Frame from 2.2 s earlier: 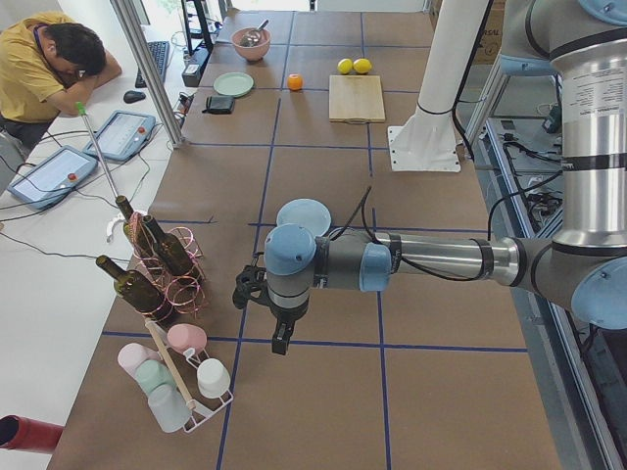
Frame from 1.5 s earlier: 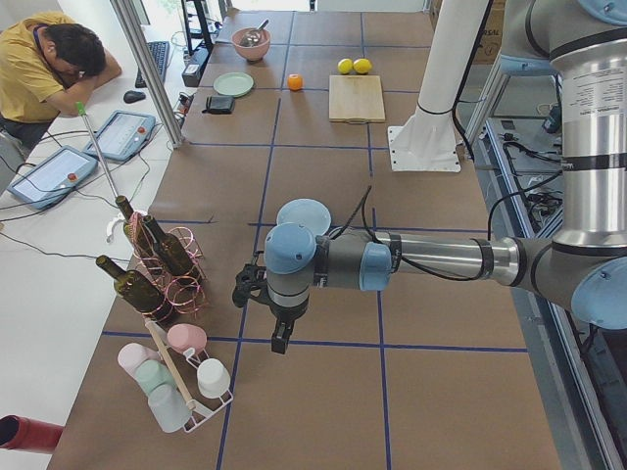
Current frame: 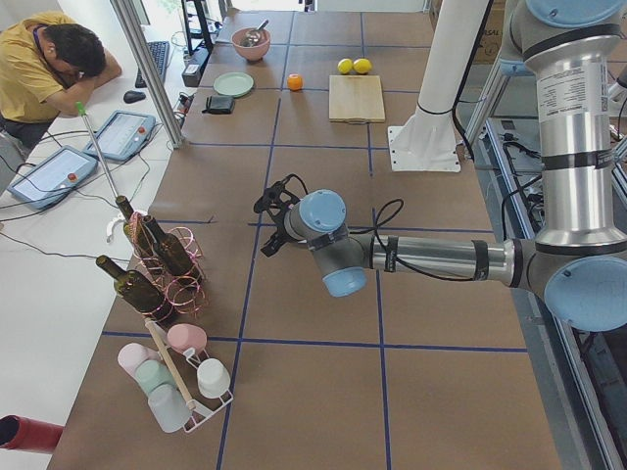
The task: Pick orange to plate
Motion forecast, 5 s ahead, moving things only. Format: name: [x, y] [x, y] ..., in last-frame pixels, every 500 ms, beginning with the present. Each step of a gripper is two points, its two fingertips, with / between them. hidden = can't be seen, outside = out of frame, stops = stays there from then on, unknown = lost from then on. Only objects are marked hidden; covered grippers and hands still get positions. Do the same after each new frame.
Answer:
light blue plate: [304, 217] [304, 217] [304, 217] [302, 218] [299, 218] [296, 211] [291, 179] [289, 143] stops
robot's left gripper: [267, 247]/[289, 224] [281, 251]/[293, 226] [294, 253]/[299, 229] [295, 254]/[300, 231] [291, 248]/[293, 236] [291, 235]/[291, 235] [284, 199]/[284, 199] [286, 161]/[286, 160] [293, 157]/[293, 156] [289, 156]/[289, 156] [287, 160]/[287, 159]

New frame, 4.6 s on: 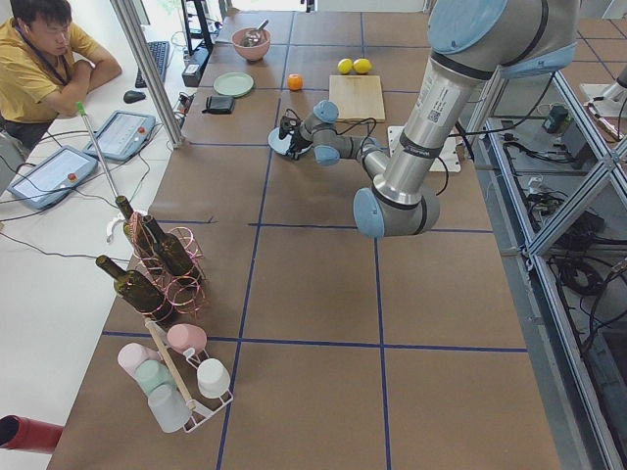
robot's left gripper: [288, 156]/[288, 156] [287, 162]/[287, 158] [282, 163]/[287, 147] [252, 172]/[266, 156] [231, 243]/[251, 223] [263, 321]/[280, 290] [282, 344]/[297, 310] stops
robot's right gripper: [309, 18]/[304, 10] [309, 18]/[304, 10] [309, 18]/[304, 10] [307, 16]/[301, 8] [307, 16]/[301, 9] [307, 19]/[301, 12] [301, 35]/[296, 27] [289, 71]/[285, 61] [289, 85]/[285, 74] [293, 87]/[289, 75] [296, 91]/[292, 79]

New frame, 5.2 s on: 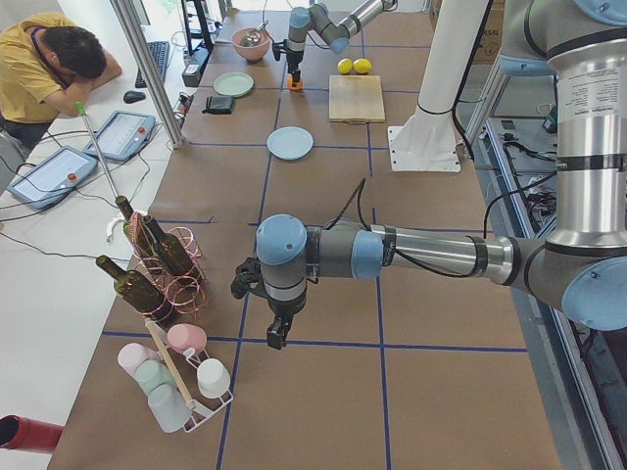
orange: [295, 82] [294, 83] [292, 98] [290, 122] [288, 137] stops
robot's right gripper: [297, 92]/[293, 80] [297, 94]/[293, 83] [290, 104]/[288, 94] [286, 131]/[286, 119] [290, 148]/[291, 135] [292, 149]/[292, 135] [289, 148]/[290, 131] [270, 121]/[270, 106] [260, 69]/[257, 58] [270, 32]/[268, 23] [298, 19]/[297, 10]

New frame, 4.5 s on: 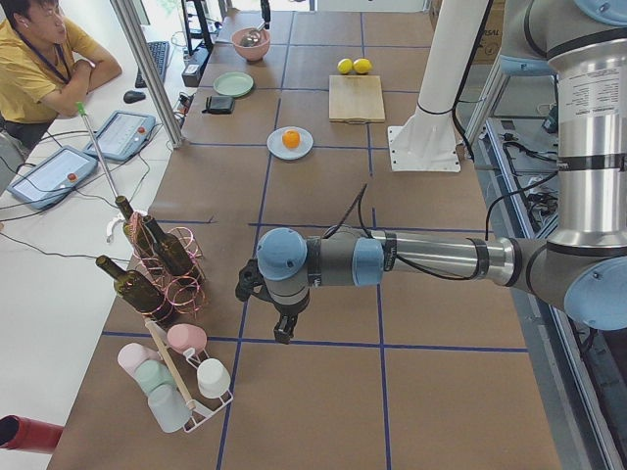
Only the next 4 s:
robot's right gripper: [269, 34]/[266, 24] [296, 20]/[295, 11] [313, 11]/[313, 3] [317, 11]/[317, 3] stops

